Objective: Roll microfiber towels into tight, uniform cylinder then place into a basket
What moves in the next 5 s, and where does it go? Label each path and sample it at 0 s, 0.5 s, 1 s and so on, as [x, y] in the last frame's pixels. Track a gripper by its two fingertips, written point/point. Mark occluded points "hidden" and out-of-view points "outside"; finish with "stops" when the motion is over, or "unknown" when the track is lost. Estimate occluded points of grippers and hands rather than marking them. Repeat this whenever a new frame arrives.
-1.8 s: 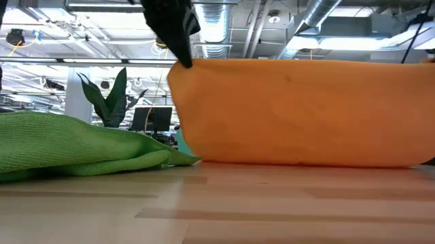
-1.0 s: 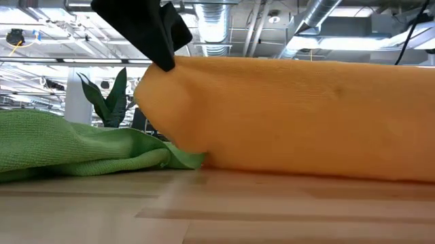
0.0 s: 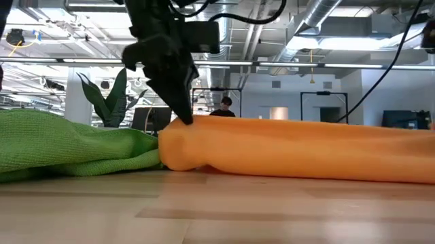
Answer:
orange microfiber towel: [316, 149] [318, 153] [319, 163] [321, 165] stops
robot's left gripper: [186, 122]/[186, 122] [189, 132]/[189, 132] [192, 130]/[190, 131] [192, 130]/[188, 131] [195, 150]/[193, 148] [198, 94]/[198, 88] [198, 126]/[202, 120] [203, 145]/[207, 138] [193, 151]/[201, 141] [198, 160]/[206, 148] [207, 154]/[213, 146]

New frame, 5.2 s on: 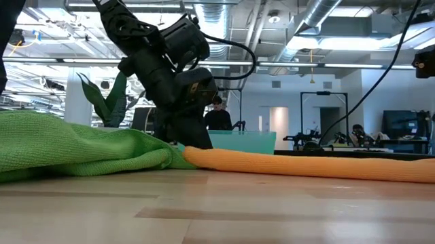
orange microfiber towel: [322, 166] [320, 165] [319, 165] [318, 165] [318, 165] [319, 165] [319, 164] [319, 164] [320, 162] [321, 155] [322, 151]
robot's left gripper: [210, 153]/[212, 151] [210, 153]/[210, 153] [203, 157]/[203, 157] [200, 159]/[202, 158] [201, 155]/[203, 153] [202, 150]/[205, 148] [201, 149]/[202, 148] [209, 145]/[210, 145] [212, 134]/[212, 134] [214, 107]/[214, 107] [208, 117]/[208, 117]

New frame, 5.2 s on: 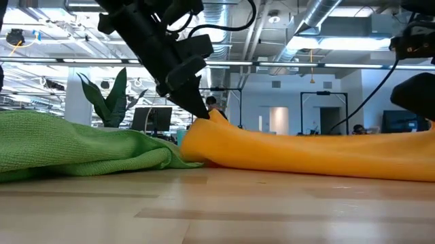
orange microfiber towel: [322, 152] [323, 160] [324, 163] [323, 165] stops
robot's left gripper: [208, 117]/[208, 117] [209, 116]/[211, 116] [220, 113]/[222, 111] [235, 98]/[236, 95] [229, 104]/[230, 101] [256, 137]/[257, 137] [239, 157]/[239, 160] [238, 148]/[239, 151] [268, 127]/[270, 128] [294, 110]/[299, 110] [315, 166]/[321, 170]
robot's right gripper: outside outside outside [415, 102]/[428, 96] [394, 78]/[402, 76] [369, 72]/[375, 70] [342, 53]/[349, 53] [339, 56]/[346, 56] stops

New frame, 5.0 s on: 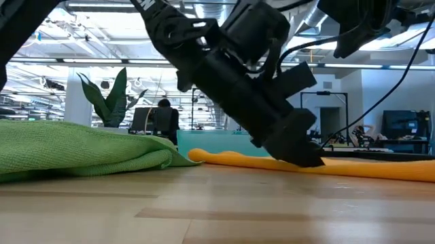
orange microfiber towel: [324, 167] [313, 172] [302, 179] [299, 182] stops
robot's left gripper: [313, 168]/[319, 173] [256, 179]/[249, 189] [203, 98]/[199, 100] [227, 126]/[227, 127] [228, 159]/[228, 160] [250, 150]/[250, 151] [244, 77]/[244, 77] [202, 56]/[203, 55] [185, 65]/[185, 64] [188, 56]/[188, 56] [190, 53]/[189, 53]
robot's right gripper: [336, 57]/[344, 57] [331, 57]/[339, 57] [331, 57]/[339, 58] [331, 57]/[338, 58] [330, 58]/[337, 58] [332, 59]/[339, 59] [323, 58]/[330, 59] [271, 45]/[277, 49] [240, 90]/[245, 93] [234, 138]/[236, 139] [240, 154]/[240, 154]

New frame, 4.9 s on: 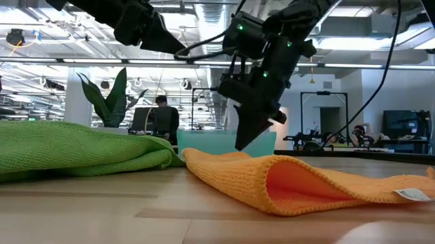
orange microfiber towel: [300, 182] [303, 181] [307, 177] [307, 177] [307, 177] [307, 177] [307, 177] [307, 177] [308, 178] [311, 183] [293, 185]
robot's left gripper: [190, 52]/[190, 52] [181, 67]/[181, 67] [158, 91]/[157, 91] [153, 134]/[152, 134] [134, 151]/[133, 151] [126, 152]/[126, 153] [180, 109]/[180, 108] [248, 87]/[248, 86] [263, 130]/[260, 130] [215, 185]/[211, 186] [195, 161]/[191, 162]
robot's right gripper: [236, 147]/[237, 147] [252, 159]/[252, 159] [275, 162]/[276, 162] [278, 151]/[279, 150] [292, 141]/[293, 141] [289, 112]/[290, 111] [312, 108]/[312, 109] [342, 107]/[340, 107] stops

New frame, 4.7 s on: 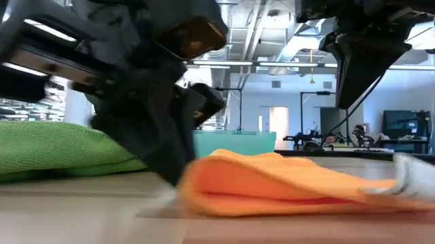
orange microfiber towel: [299, 185] [289, 186] [289, 186] [289, 186] [289, 186] [289, 186] [291, 184] [294, 178] [301, 149] [294, 100] [280, 80]
robot's left gripper: [184, 192]/[178, 193] [201, 107]/[197, 108] [155, 43]/[149, 44] [163, 63]/[133, 57] [169, 121]/[122, 131] [204, 168]/[153, 186] [199, 188]/[166, 203] [196, 189]/[194, 190] [185, 137]/[185, 137] [177, 33]/[177, 33] outside
robot's right gripper: [343, 108]/[342, 108] [336, 92]/[334, 92] outside outside [430, 102]/[371, 105] outside/[372, 201] outside/[381, 212] [400, 219]/[397, 217] outside outside outside

